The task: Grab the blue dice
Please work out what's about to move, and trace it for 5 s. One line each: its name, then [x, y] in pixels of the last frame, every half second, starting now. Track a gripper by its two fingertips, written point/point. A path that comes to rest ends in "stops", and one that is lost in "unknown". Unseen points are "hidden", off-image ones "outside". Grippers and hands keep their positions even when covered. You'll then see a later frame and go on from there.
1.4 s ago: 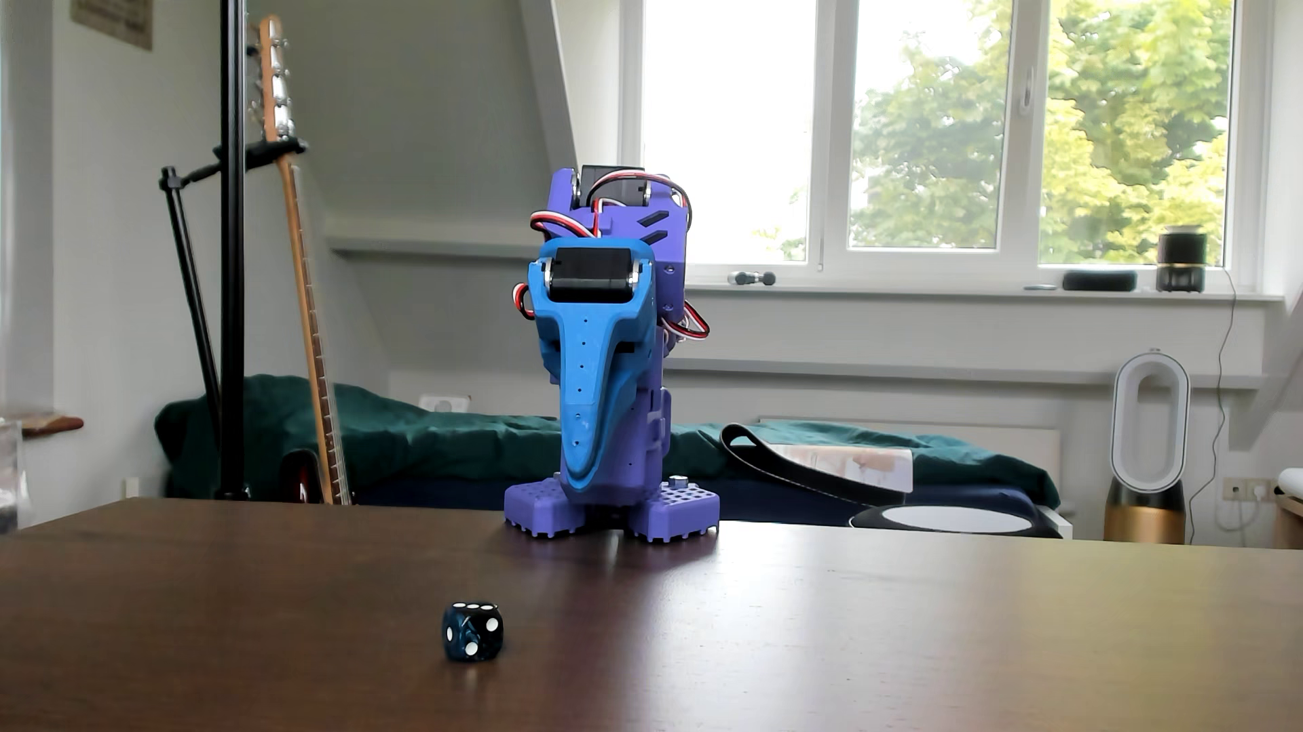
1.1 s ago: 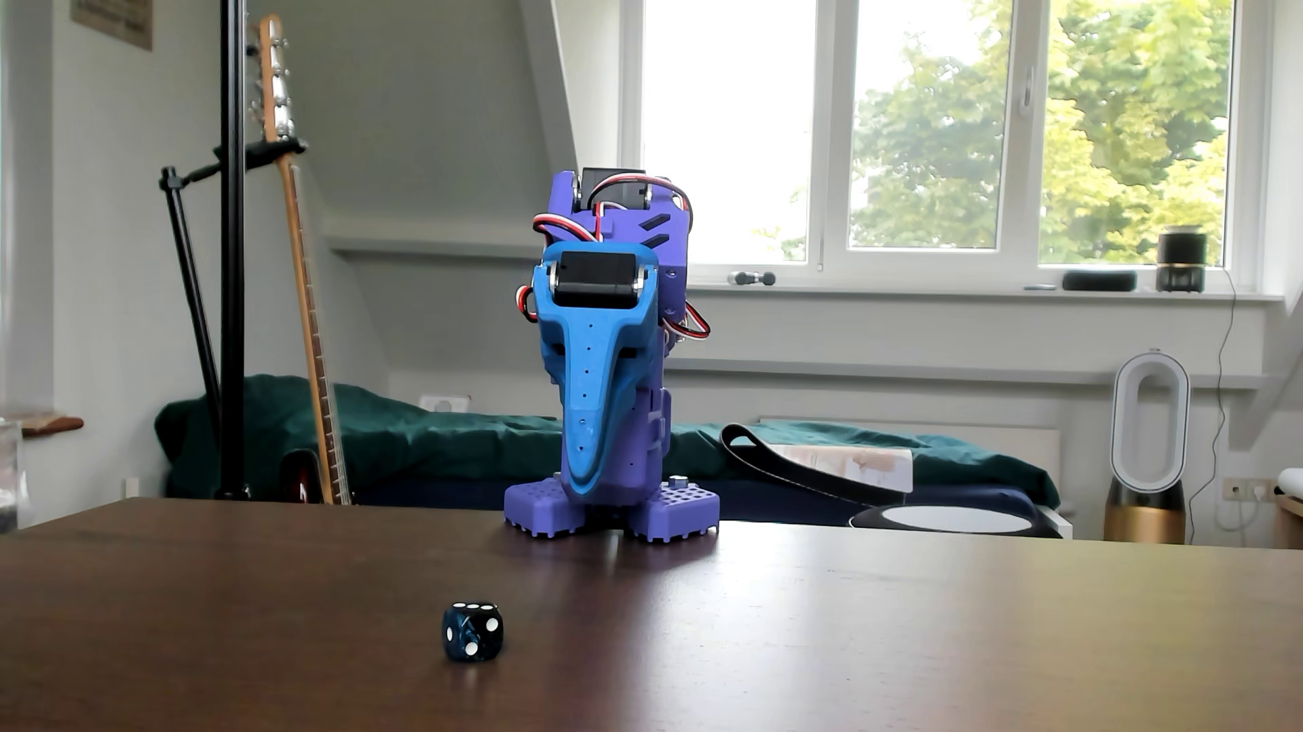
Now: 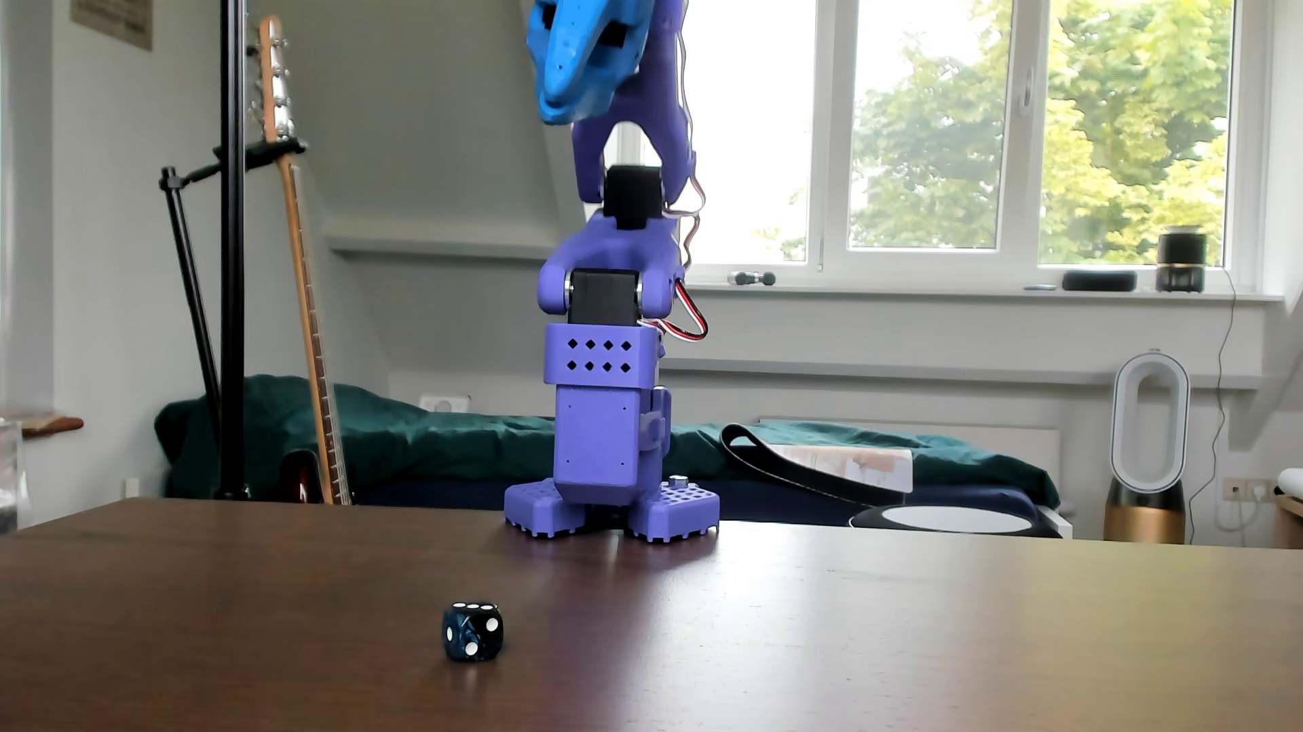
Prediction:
dark blue dice with white pips: [472, 632] [472, 632] [472, 632] [472, 632] [472, 632] [471, 629] [482, 619] [485, 616] [485, 616] [484, 614] [475, 574]
blue robot gripper: [554, 102]/[554, 120] [534, 405]/[533, 403] [548, 548]/[524, 540] [522, 594]/[492, 578] [506, 646]/[477, 620] [459, 660]/[445, 628] [441, 641]/[438, 628] [450, 665]/[437, 628] [462, 663]/[446, 626] [488, 639]/[473, 623] [477, 593]/[473, 589]

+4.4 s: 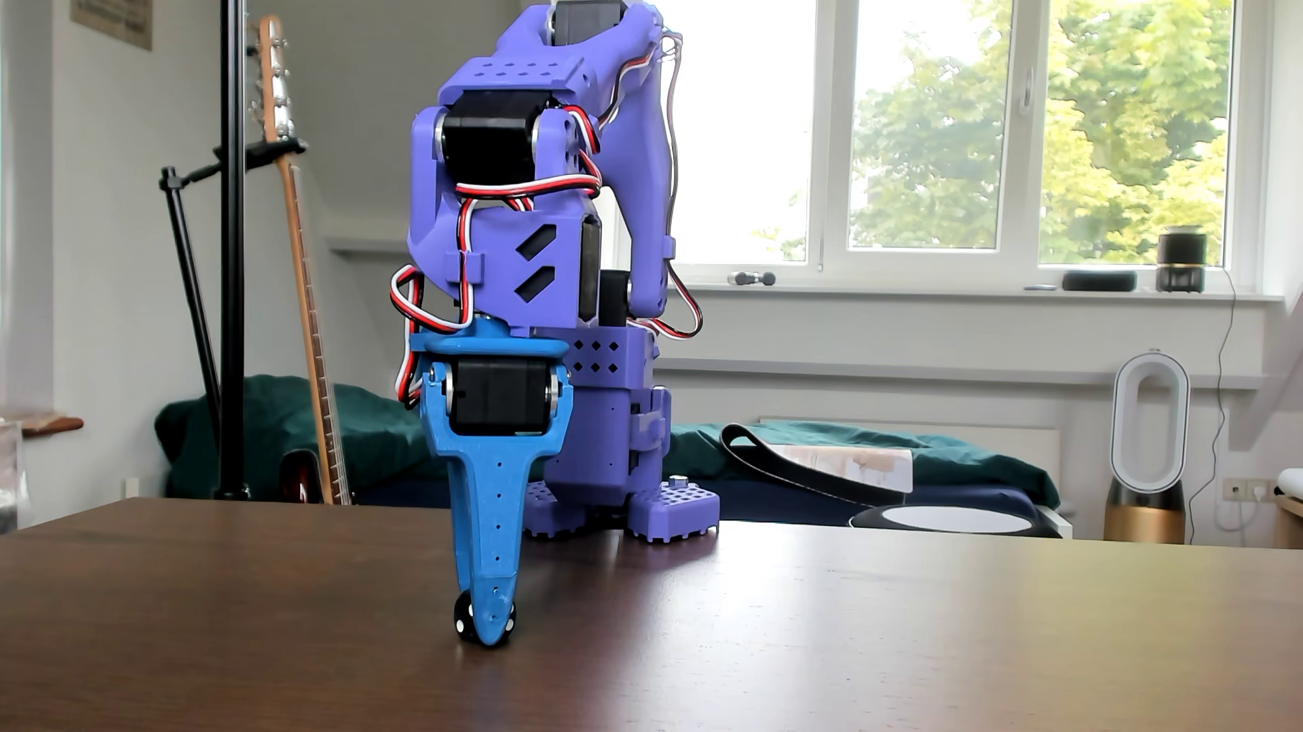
dark blue dice with white pips: [485, 616] [481, 604] [455, 455] hidden [456, 295] [440, 475] hidden hidden hidden hidden hidden
blue robot gripper: [489, 643]/[472, 624] [485, 624]/[476, 618] [445, 468]/[461, 474] outside [448, 272]/[464, 319] [443, 257]/[462, 331] [441, 244]/[460, 346] [472, 285]/[486, 370] [527, 388]/[533, 429] [560, 498]/[562, 505] [554, 525]/[556, 531]

